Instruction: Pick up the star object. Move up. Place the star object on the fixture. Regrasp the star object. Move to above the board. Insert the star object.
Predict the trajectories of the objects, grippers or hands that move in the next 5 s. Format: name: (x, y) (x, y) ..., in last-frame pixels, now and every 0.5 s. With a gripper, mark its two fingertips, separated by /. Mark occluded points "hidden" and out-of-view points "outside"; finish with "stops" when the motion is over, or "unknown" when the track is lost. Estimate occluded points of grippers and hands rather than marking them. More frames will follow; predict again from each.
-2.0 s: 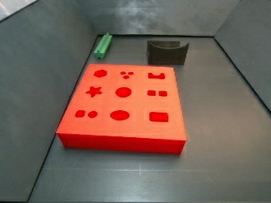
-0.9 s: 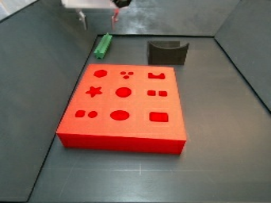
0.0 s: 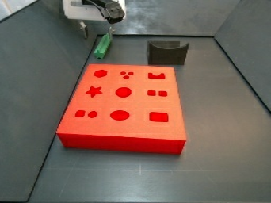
green star-shaped peg: (103, 46) (103, 46) (103, 46) (103, 46) (104, 46) (103, 45) (102, 45) (100, 38) (99, 27) (98, 15) (95, 5)
gripper: (111, 39)/(90, 38) (119, 43)/(98, 43) (119, 49)/(98, 48) (117, 48)/(97, 47) (111, 48)/(101, 48) (110, 48)/(100, 47) (109, 48)/(100, 47) (108, 41)/(98, 41) (108, 31)/(98, 31) (107, 20)/(97, 20) (106, 7)/(95, 7)

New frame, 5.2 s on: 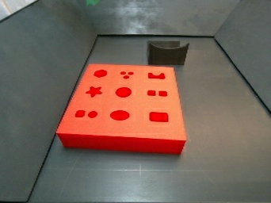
green star-shaped peg: (94, 0) (97, 0) (107, 0) (119, 0) (132, 0) (145, 0) (157, 1) (165, 5) (169, 16) (171, 29) (170, 40)
gripper: outside/(94, 0) outside outside outside (143, 2)/(130, 3) (154, 4)/(141, 5) (164, 5)/(151, 5) (177, 5)/(163, 6) (177, 17)/(165, 18) (175, 40)/(164, 40) (175, 48)/(164, 48)

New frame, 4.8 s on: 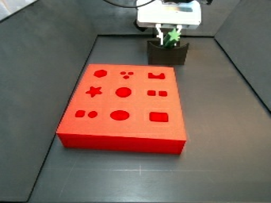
gripper: (175, 47)/(164, 47) (182, 47)/(157, 47) (186, 31)/(159, 30) (191, 14)/(162, 12) outside outside outside outside outside outside outside

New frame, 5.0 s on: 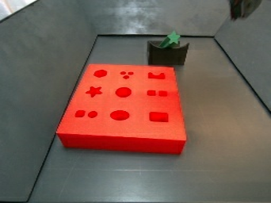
green star-shaped peg: (169, 41) (169, 41) (169, 41) (169, 41) hidden hidden hidden hidden hidden hidden (129, 0)
gripper: outside (187, 19)/(159, 18) (184, 38)/(158, 38) (176, 47)/(165, 47) (183, 30)/(170, 31) (192, 8)/(178, 8) outside outside outside outside outside

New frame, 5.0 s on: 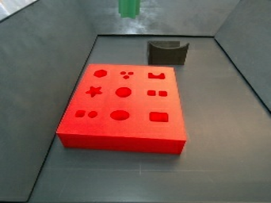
green star-shaped peg: (129, 0) (134, 5) (134, 13) (115, 29) (100, 37) (96, 46) (92, 55) (91, 57) (90, 58) (89, 58) (88, 60)
gripper: outside outside outside (124, 24)/(102, 20) (107, 32)/(87, 27) (100, 44)/(83, 38) (94, 53)/(78, 46) (93, 56)/(78, 49) (91, 56)/(78, 49) (90, 56)/(77, 49) (85, 58)/(73, 50)

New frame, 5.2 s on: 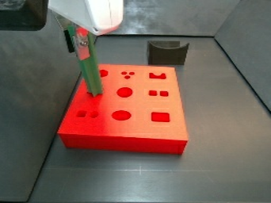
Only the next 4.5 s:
green star-shaped peg: (87, 61) (94, 57) (102, 54) (92, 56) (89, 58) (90, 58) (88, 59) (88, 64) (94, 71) (99, 77)
red board with shaped holes: (126, 108) (126, 108) (126, 108) (126, 108) (126, 108) (126, 108) (126, 109) (126, 108) (128, 107) (131, 106)
gripper: (87, 59)/(75, 51) (99, 51)/(87, 44) (106, 49)/(94, 43) (92, 53)/(81, 46) (90, 54)/(79, 47) (92, 54)/(80, 48) (90, 56)/(77, 50) (90, 60)/(77, 53) (96, 69)/(84, 63) (104, 75)/(93, 68)

